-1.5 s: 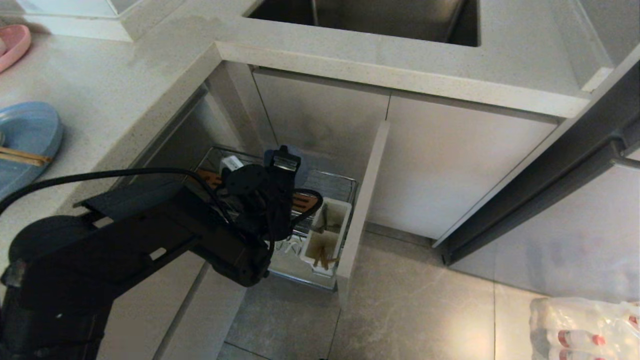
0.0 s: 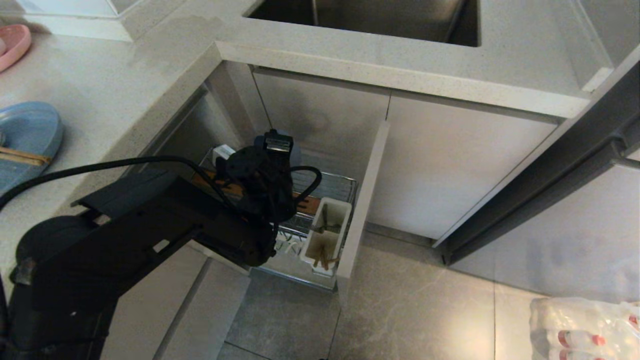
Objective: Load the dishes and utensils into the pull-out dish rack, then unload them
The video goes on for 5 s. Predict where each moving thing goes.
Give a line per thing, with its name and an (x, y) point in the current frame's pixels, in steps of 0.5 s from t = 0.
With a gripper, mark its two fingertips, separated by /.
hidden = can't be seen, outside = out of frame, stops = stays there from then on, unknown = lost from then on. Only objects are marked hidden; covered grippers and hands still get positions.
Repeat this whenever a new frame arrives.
blue cup: (281, 156) (284, 162) (286, 167) (288, 172) (289, 174) (286, 174) (286, 174) (286, 174) (286, 174) hidden hidden
robot's left gripper: (274, 132)/(274, 131) (278, 141)/(279, 140) (281, 147)/(282, 146) (283, 152)/(284, 151) (285, 156)/(285, 155) (284, 161)/(287, 150) (284, 163)/(290, 137) (285, 150)/(293, 116) (286, 127)/(293, 106) (290, 98)/(290, 97) (291, 82)/(291, 81)

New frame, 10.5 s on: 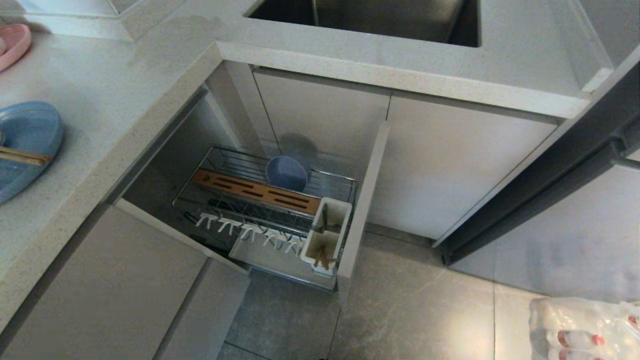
robot's left gripper: outside outside outside outside/(13, 113) outside/(23, 113) outside/(25, 114) outside/(30, 121) outside/(29, 130) (6, 161)/(15, 149) (7, 160)/(12, 153) outside

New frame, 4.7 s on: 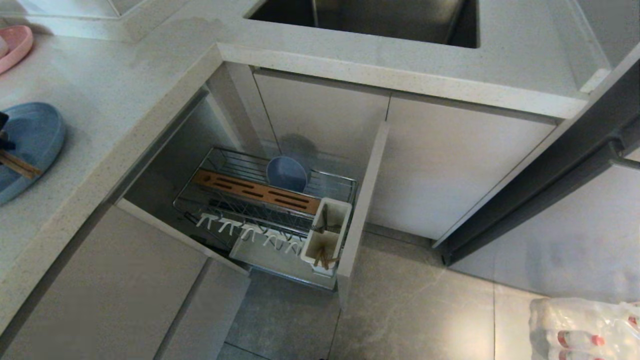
wooden chopsticks: (12, 161) (7, 140) (3, 124) hidden (55, 58) (124, 88) (194, 129) (225, 180) (247, 213) (271, 243) (292, 266)
robot's left gripper: (2, 157)/(7, 150) outside outside outside (78, 42)/(83, 35) (150, 82)/(156, 77) (215, 119)/(220, 116) (238, 174)/(244, 172) (265, 206)/(270, 205) (281, 245)/(288, 244) (303, 268)/(309, 267)

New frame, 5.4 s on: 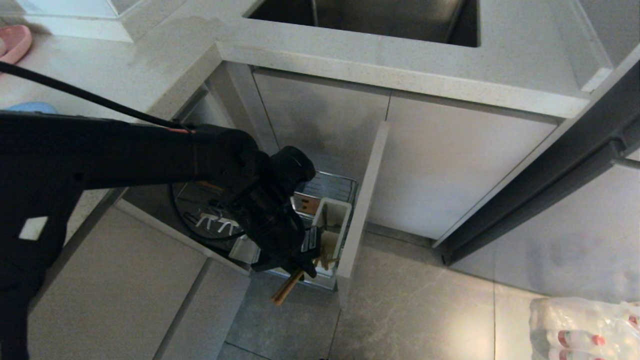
wooden chopsticks: (302, 269) (306, 267) (310, 265) (313, 263) (315, 262) (316, 261) (314, 260) (319, 256) (322, 253) stops
robot's left gripper: (307, 275)/(312, 274) (309, 266)/(314, 265) (315, 268)/(320, 267) (317, 269)/(322, 268) (318, 271)/(322, 269) (319, 268)/(324, 267) (319, 265)/(323, 264) (317, 265)/(324, 262) (306, 266)/(334, 255) (298, 257)/(335, 242) (289, 245)/(331, 227)

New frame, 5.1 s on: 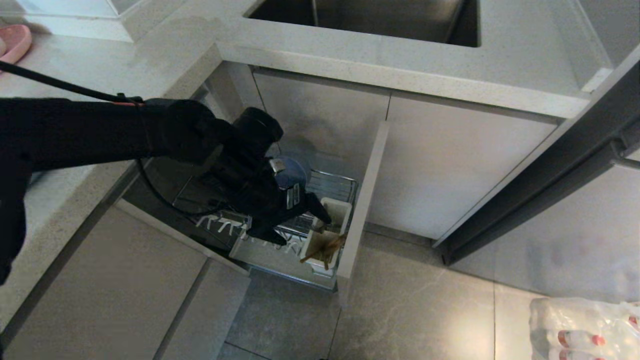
robot's left gripper: (286, 240)/(329, 221) (287, 207)/(293, 205) (247, 162)/(248, 162) (136, 98)/(137, 97) (5, 66)/(7, 65) outside outside outside outside outside outside

